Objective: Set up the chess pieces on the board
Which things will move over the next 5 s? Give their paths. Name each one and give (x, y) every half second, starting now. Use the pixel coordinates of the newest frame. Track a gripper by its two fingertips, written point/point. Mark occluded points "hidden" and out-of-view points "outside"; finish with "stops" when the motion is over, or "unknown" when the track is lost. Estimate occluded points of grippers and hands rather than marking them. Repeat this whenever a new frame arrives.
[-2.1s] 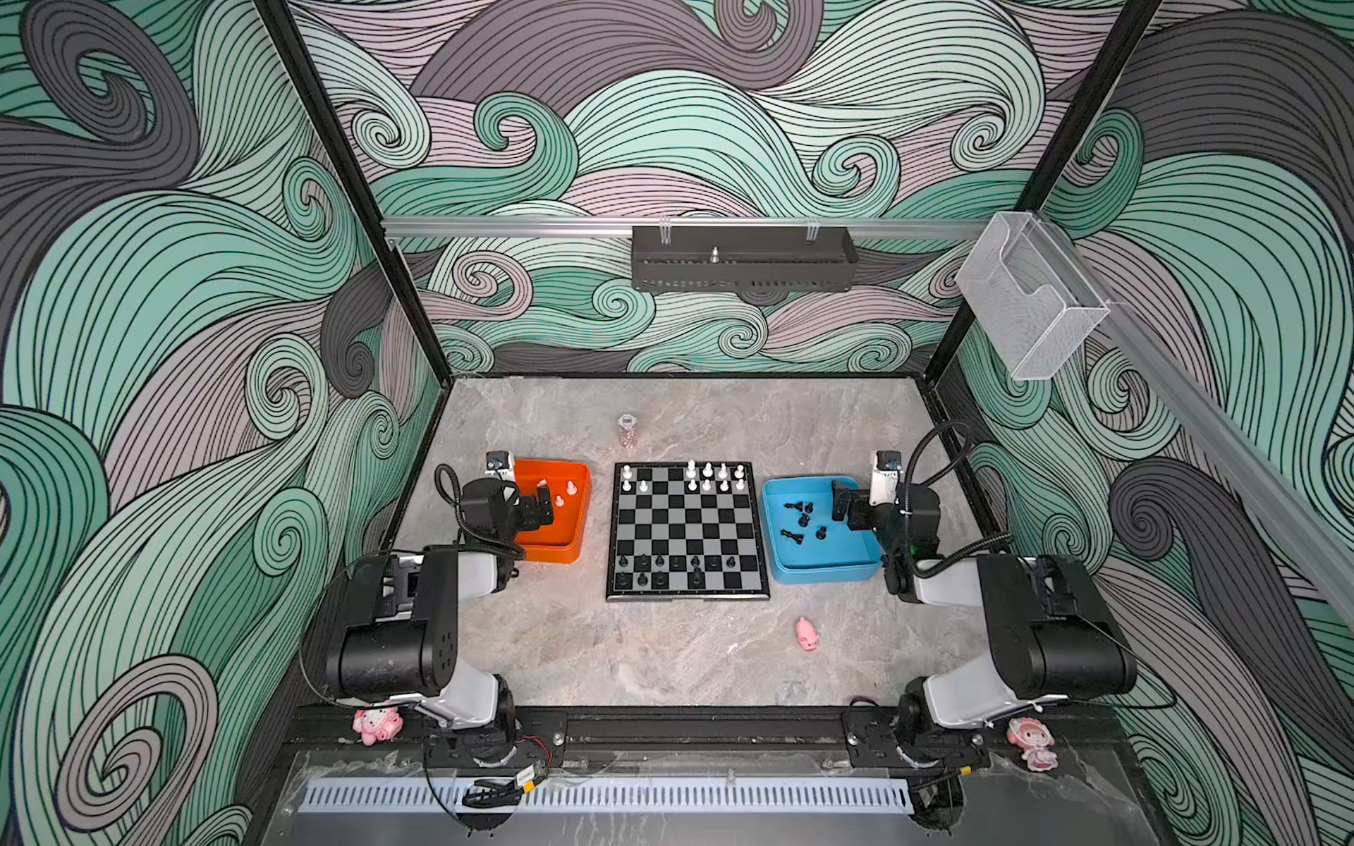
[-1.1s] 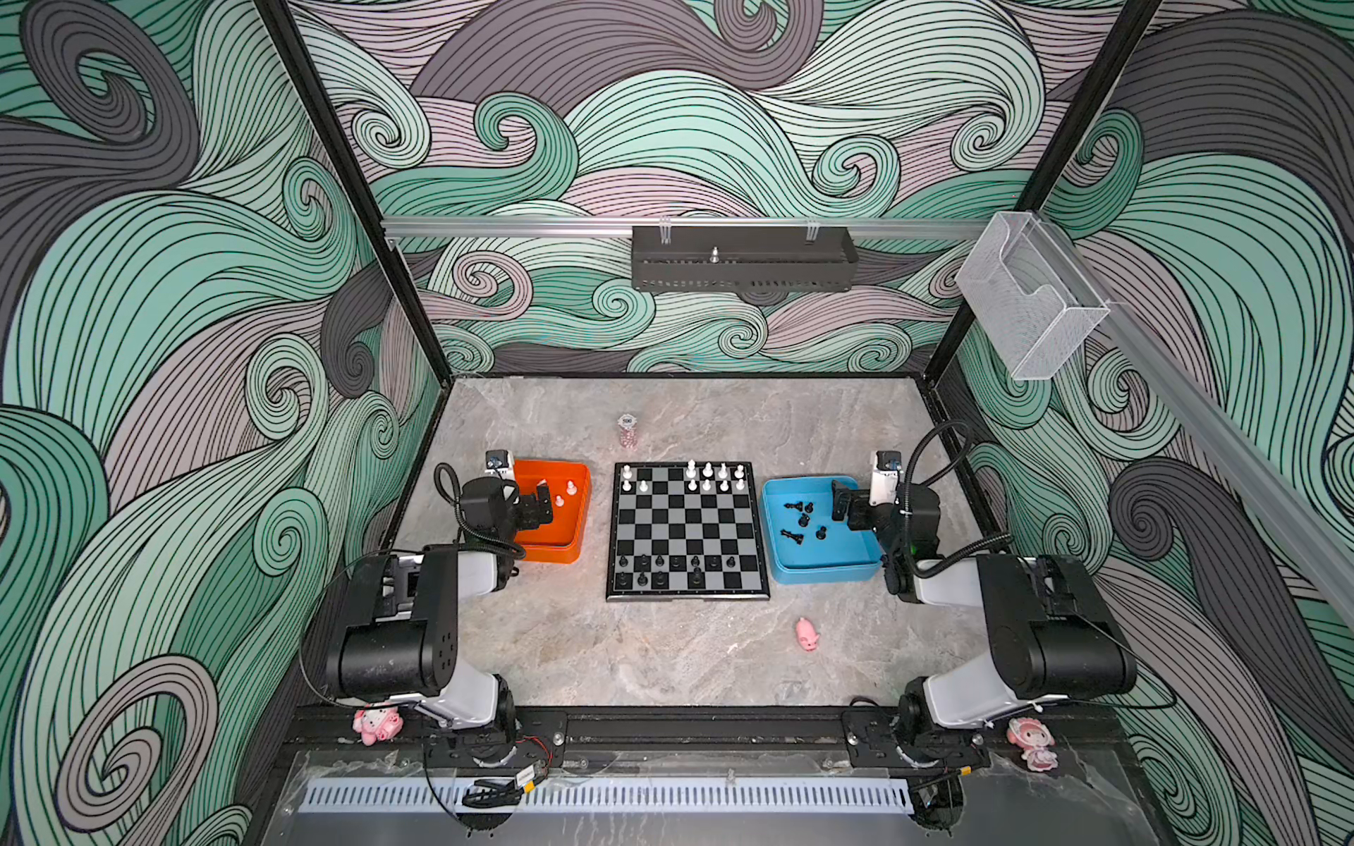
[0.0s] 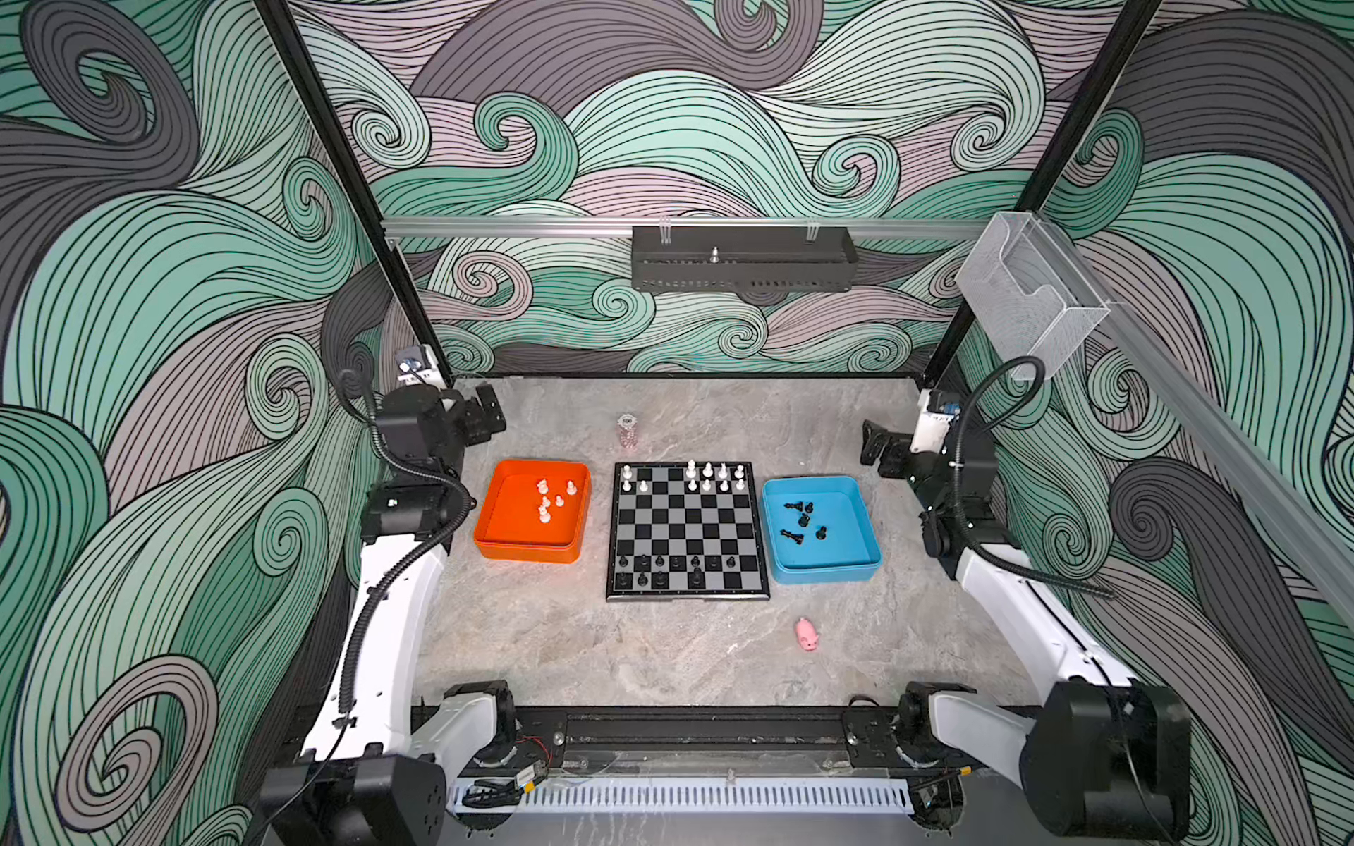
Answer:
robot's left gripper: (421, 400)/(485, 384) (466, 377)/(524, 367) (548, 409)/(597, 406) (568, 435)/(614, 429) (569, 439)/(614, 432) stops
robot's right gripper: (867, 421)/(922, 427) (856, 418)/(906, 425) (800, 478)/(845, 466) (799, 517)/(820, 508) (795, 532)/(809, 526) (792, 541)/(805, 535) stops

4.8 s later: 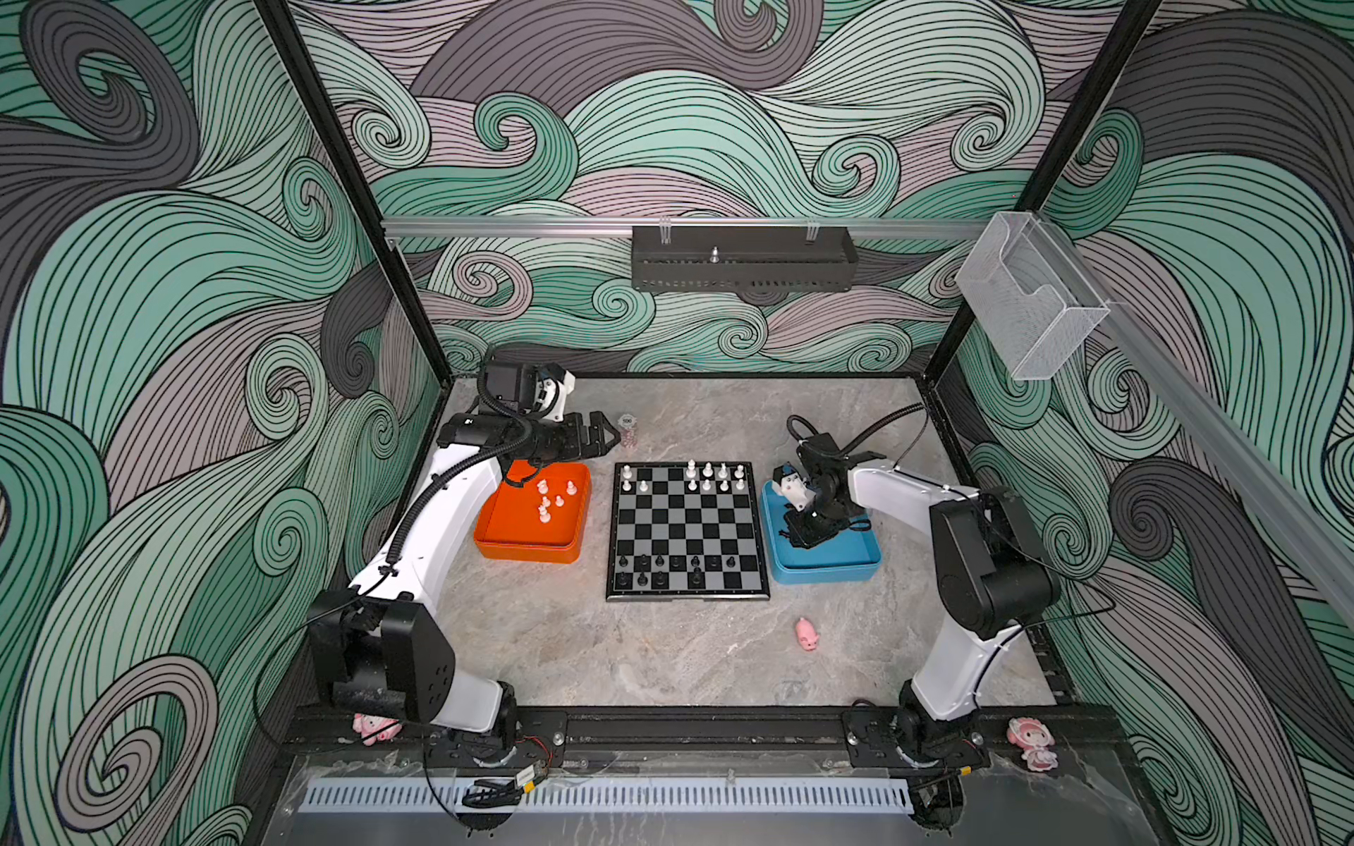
tall black chess piece: (793, 537) (792, 529) (789, 516) (777, 503) (758, 502) (747, 503) (742, 502) (738, 501) stops
robot's left gripper: (576, 446)/(620, 437) (576, 446)/(620, 437) (591, 450)/(632, 441) (643, 474)/(678, 460) (683, 481)/(710, 468) (702, 488)/(723, 477) (712, 496)/(729, 488) stops
robot's right gripper: (792, 544)/(801, 540) (794, 538)/(802, 534) (794, 524)/(802, 520) (782, 505)/(790, 501) (754, 509)/(761, 505) (739, 507)/(747, 503) (737, 502)/(744, 497) (732, 504)/(739, 499) stops

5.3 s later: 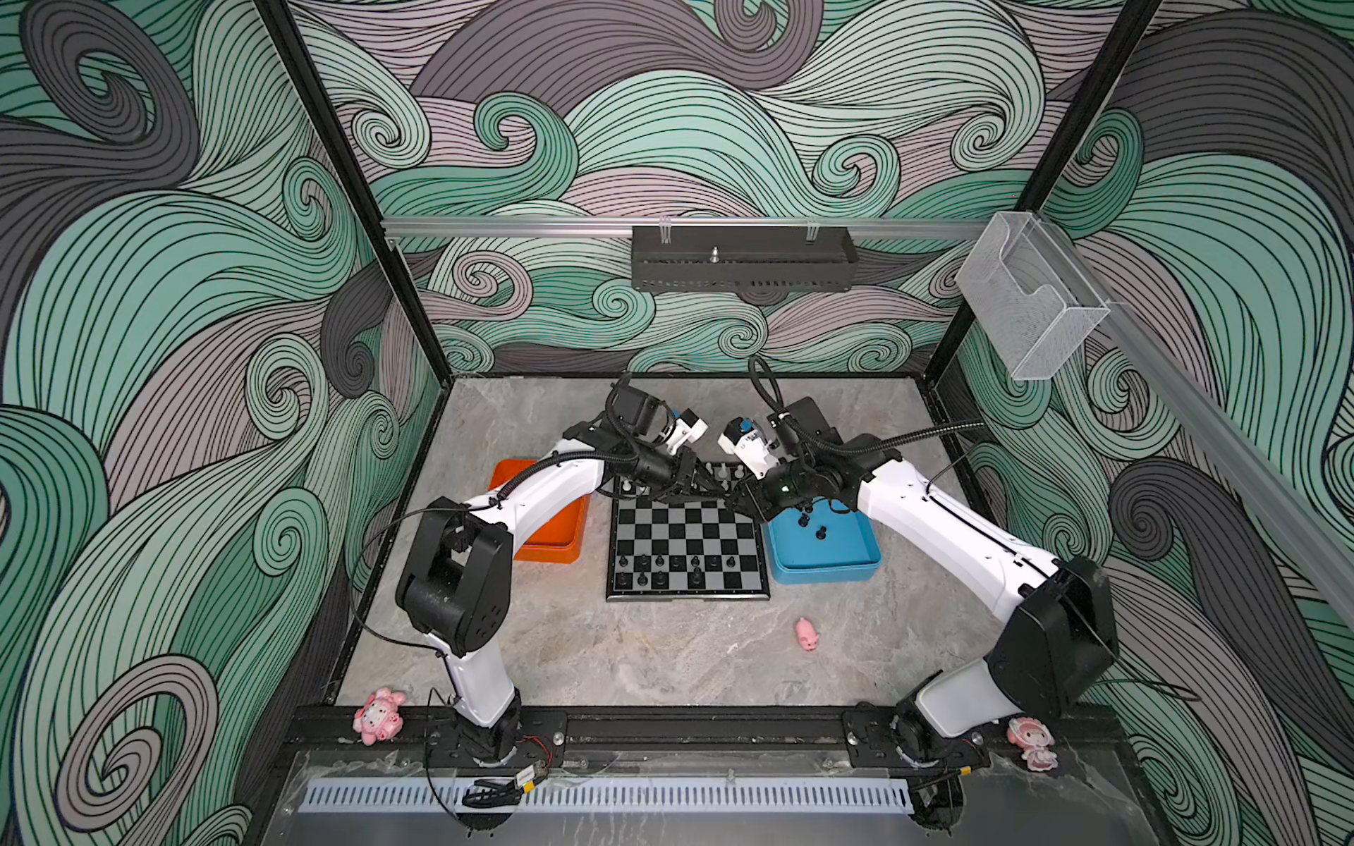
tall black chess piece: (728, 499) (728, 499) (728, 499) (728, 499) (728, 499) (728, 498) (718, 489) (704, 476) hidden hidden hidden
robot's left gripper: (719, 497)/(724, 494) (718, 499)/(726, 496) (719, 493)/(726, 490) (719, 493)/(727, 489) (720, 493)/(725, 490) (722, 492)/(724, 490) (715, 490)/(718, 489) (678, 485)/(682, 485) (665, 548)/(670, 550) (672, 552)/(676, 553) (675, 566)/(680, 567)
robot's right gripper: (727, 505)/(735, 501) (728, 504)/(736, 499) (728, 503)/(736, 498) (728, 503)/(736, 498) (728, 504)/(735, 499) (726, 504)/(736, 498) (725, 507)/(744, 494) (761, 489)/(785, 480) (770, 499)/(794, 489) stops

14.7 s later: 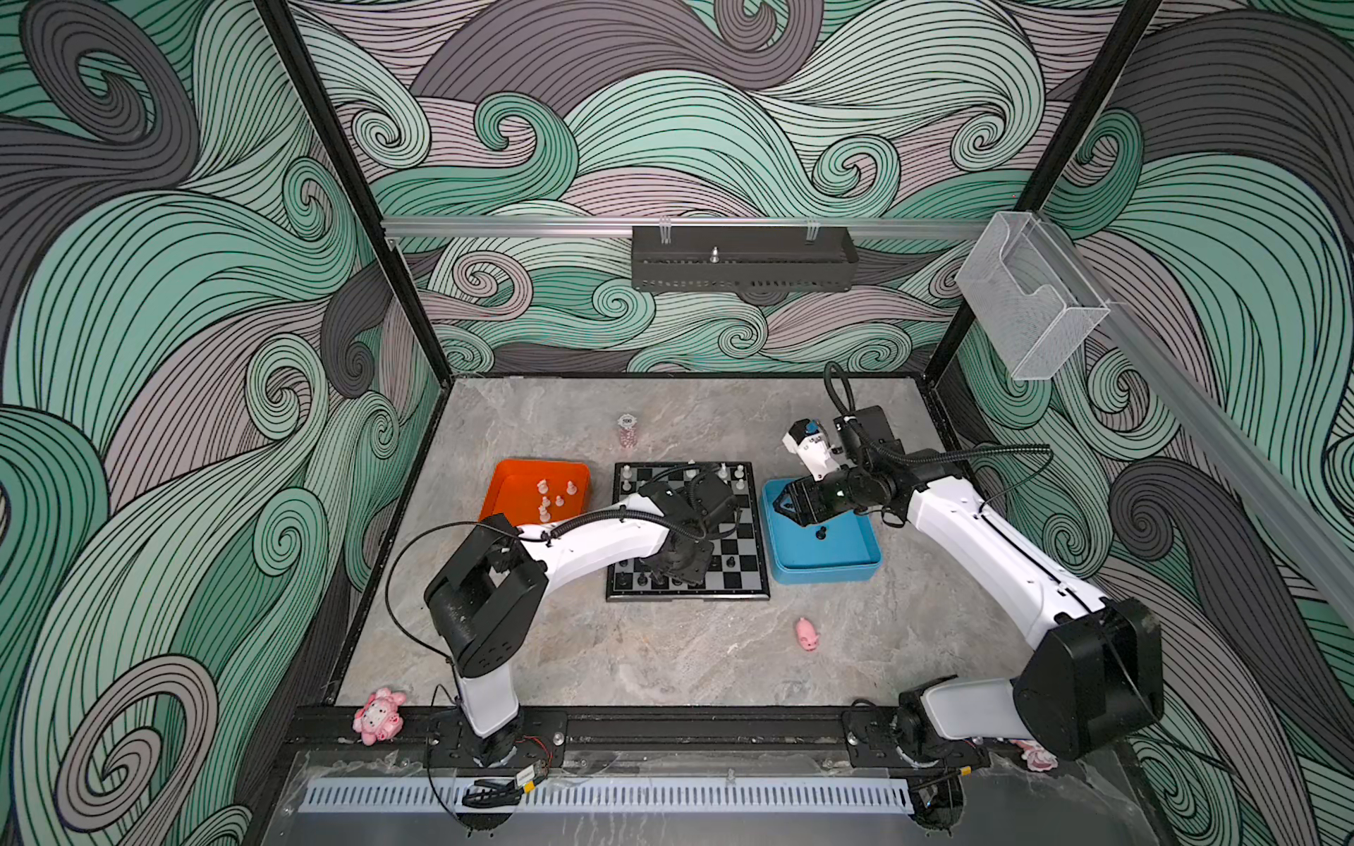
small black pawn: (821, 533) (821, 533) (821, 533) (821, 533) (821, 533) (821, 533) (816, 531) (803, 528) (793, 525) hidden hidden
robot's left gripper: (671, 565)/(691, 572) (663, 531)/(701, 543) (589, 463)/(643, 460) (570, 454)/(618, 441) (574, 457)/(620, 443) (577, 459)/(622, 444) (577, 460)/(623, 445) (576, 462)/(621, 447) (556, 491)/(604, 474) stops
robot's right gripper: (776, 507)/(800, 497) (774, 507)/(801, 497) (780, 480)/(816, 471) (810, 509)/(834, 506) (818, 527)/(836, 525) (818, 530)/(832, 529) (818, 531)/(827, 530) (816, 530)/(821, 529) (781, 524)/(787, 522) (752, 571)/(759, 569) (746, 575)/(752, 572)

